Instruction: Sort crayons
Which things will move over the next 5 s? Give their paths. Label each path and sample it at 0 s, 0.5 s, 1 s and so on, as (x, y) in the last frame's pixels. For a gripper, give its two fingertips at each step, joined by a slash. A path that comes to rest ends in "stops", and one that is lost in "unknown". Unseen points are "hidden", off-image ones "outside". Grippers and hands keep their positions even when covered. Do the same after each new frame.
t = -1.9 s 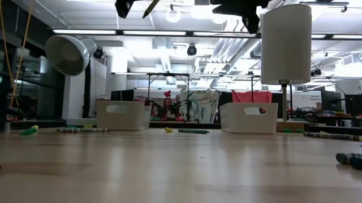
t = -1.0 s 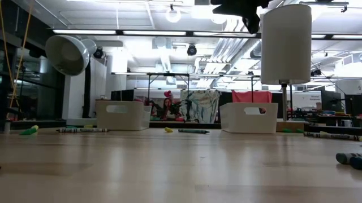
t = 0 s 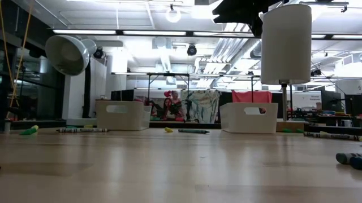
robot's left gripper: outside outside outside (144, 2)/outside (153, 12)/outside (152, 14)/(153, 4) (152, 15)/(153, 5) (151, 16)/(152, 7) (150, 21)/(151, 12) stops
robot's right gripper: (213, 15)/(215, 20) (213, 16)/(215, 21) (213, 14)/(215, 19) outside/(211, 5) outside/(211, 5) outside outside outside outside outside outside

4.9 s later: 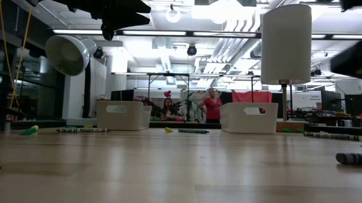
robot's left gripper: (150, 21)/(151, 12) (150, 22)/(151, 13) (150, 22)/(151, 13) (150, 22)/(151, 13) (144, 1)/outside outside outside outside outside outside outside

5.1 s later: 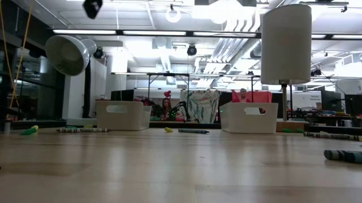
robot's right gripper: outside outside (196, 3)/(203, 16) (195, 8)/(202, 20) (195, 8)/(202, 20) outside/(199, 10) outside outside outside outside/(336, 45) outside

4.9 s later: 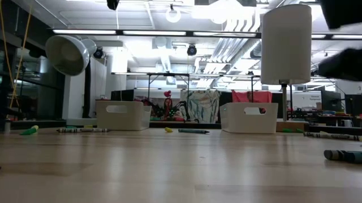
blue crayon: (355, 157) (348, 156) (345, 155) stops
robot's right gripper: outside outside outside outside outside outside (317, 89)/(317, 89) outside outside outside outside

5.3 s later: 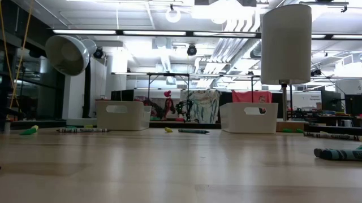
robot's right gripper: outside outside outside outside (197, 7)/(204, 18) (195, 11)/(202, 22) (195, 11)/(203, 23) (195, 12)/(203, 23) (196, 6)/(201, 19) outside/(203, 10) outside

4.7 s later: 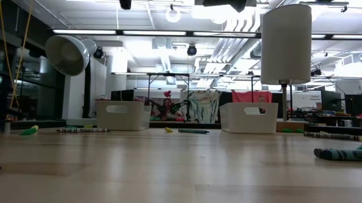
robot's right gripper: outside/(204, 5) outside outside outside outside outside outside (231, 2)/(231, 2) outside outside outside

